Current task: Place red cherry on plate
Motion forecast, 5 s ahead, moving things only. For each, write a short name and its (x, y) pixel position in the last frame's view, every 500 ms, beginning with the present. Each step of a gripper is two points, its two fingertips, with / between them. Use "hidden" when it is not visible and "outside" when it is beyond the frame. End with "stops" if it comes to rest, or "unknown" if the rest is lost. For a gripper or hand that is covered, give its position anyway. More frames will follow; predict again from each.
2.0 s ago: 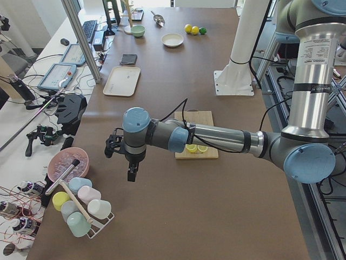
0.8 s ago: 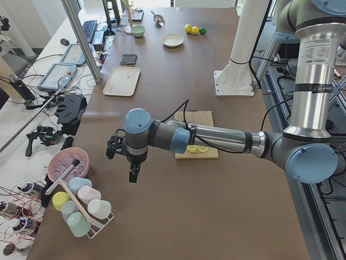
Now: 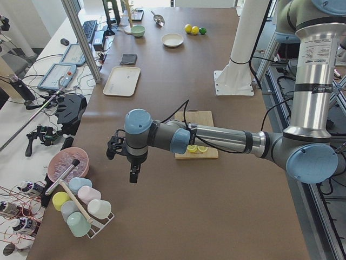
cream round plate: (172, 40) (172, 40) (172, 40) (172, 40) (172, 40) (172, 40) (173, 40) (173, 41) (170, 41) (166, 41) (165, 48)
robot's right gripper: (172, 7)/(172, 3) (172, 7)/(172, 3) (171, 8)/(170, 4) (168, 20)/(166, 16) (168, 32)/(166, 29) (169, 36)/(167, 32) (170, 38)/(168, 34) (169, 38)/(168, 37) (169, 38)/(169, 38) (167, 37)/(167, 37) (160, 41)/(160, 41)

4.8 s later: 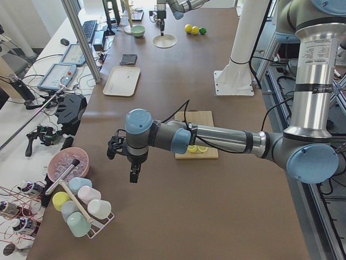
cream round plate: (164, 41) (165, 56) (166, 70) (168, 78) (168, 80) stops
robot's left gripper: (135, 181)/(139, 162) (134, 169)/(138, 150) (132, 162)/(137, 144) (128, 157)/(134, 139) (123, 154)/(129, 136) (124, 147)/(130, 130) (145, 135)/(148, 120) (167, 122)/(170, 111) (180, 118)/(184, 108) (184, 119)/(187, 111) (184, 123)/(187, 115)
robot's right gripper: (163, 38)/(163, 38) (159, 50)/(159, 50) (165, 67)/(165, 67) (167, 73)/(167, 73) (168, 75)/(168, 75) (164, 71)/(164, 68) (159, 55)/(160, 52) (159, 47)/(159, 44) stops

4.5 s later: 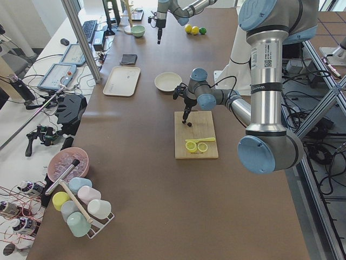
pair of dark red cherries: (187, 123) (187, 123) (187, 123) (187, 123) (186, 122) (183, 119) (180, 116) (171, 92) (170, 82) (172, 81) (173, 82)
robot's left gripper: (184, 119)/(187, 111) (184, 123)/(187, 115) (184, 123)/(187, 116) (184, 123)/(186, 117) (185, 122)/(185, 120) (184, 120)/(184, 120) (177, 112)/(177, 112) (167, 86)/(167, 86) (167, 80)/(167, 80) (171, 80)/(171, 80) (171, 81)/(172, 78)

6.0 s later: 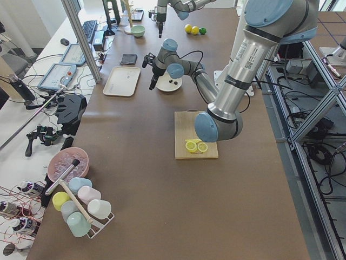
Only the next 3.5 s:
robot's left gripper: (151, 89)/(155, 79) (138, 115)/(141, 104) (130, 143)/(131, 129) (121, 178)/(124, 159) (126, 190)/(128, 169) (125, 184)/(127, 164) stops
robot's right gripper: (160, 40)/(160, 37) (159, 28)/(158, 23) (163, 15)/(162, 10) (167, 11)/(166, 6) (168, 9)/(167, 4) stops

